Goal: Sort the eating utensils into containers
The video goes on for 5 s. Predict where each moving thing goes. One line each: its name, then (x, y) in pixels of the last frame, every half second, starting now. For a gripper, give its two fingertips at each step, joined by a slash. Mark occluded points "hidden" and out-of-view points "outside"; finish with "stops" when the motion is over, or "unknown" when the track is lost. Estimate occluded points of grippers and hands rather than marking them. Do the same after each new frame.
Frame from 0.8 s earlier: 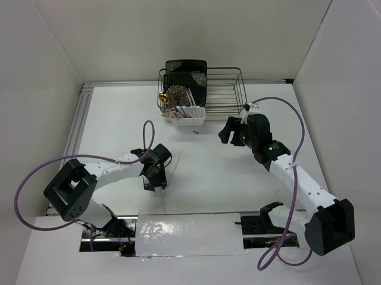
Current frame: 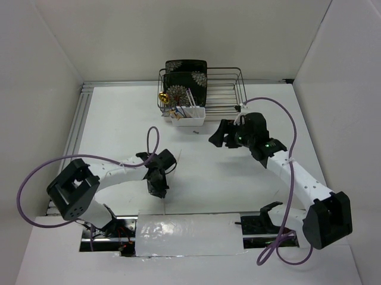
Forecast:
white chopstick: (163, 189) (169, 176) (178, 160) (183, 155) (206, 99) (201, 90) (197, 93) (194, 101) (192, 106) stops
robot's left gripper: (162, 196)/(163, 196) (168, 181)/(169, 181) (180, 171)/(181, 171) (183, 169)/(184, 169) (161, 146)/(174, 150) (157, 152)/(170, 154) (155, 151)/(168, 152) (158, 155)/(170, 156) (165, 169)/(177, 172) (164, 176)/(174, 178) (164, 180)/(172, 183)
robot's right gripper: (209, 139)/(222, 139) (186, 149)/(197, 148) (174, 156)/(186, 153) (177, 151)/(177, 151) (204, 89)/(205, 89) (195, 84)/(195, 84) (191, 86)/(192, 86) (189, 96)/(199, 89) (206, 91)/(226, 85) (221, 116)/(240, 115) (221, 117)/(240, 119)

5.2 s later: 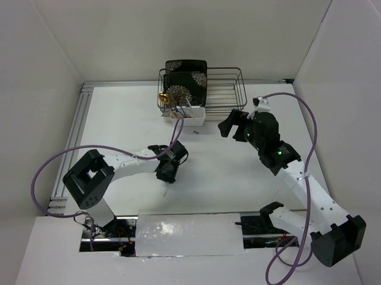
white chopstick: (171, 173) (184, 168) (195, 163) (203, 134) (210, 85) (206, 72) (202, 81) (199, 91) (193, 105) stops
robot's left gripper: (166, 181)/(171, 182) (175, 184)/(176, 185) (194, 167)/(195, 167) (199, 162)/(200, 163) (166, 148)/(176, 150) (152, 147)/(161, 147) (150, 147)/(160, 147) (151, 149)/(161, 150) (153, 150)/(163, 152) (148, 127)/(160, 129) (139, 129)/(152, 131)
robot's right gripper: (220, 124)/(238, 127) (209, 147)/(226, 152) (195, 158)/(211, 160) (198, 149)/(198, 149) (207, 82)/(208, 81) (203, 70)/(203, 69) (197, 84)/(197, 84) (194, 93)/(195, 92) (186, 86)/(199, 78) (209, 66)/(231, 60) (231, 122)/(251, 124)

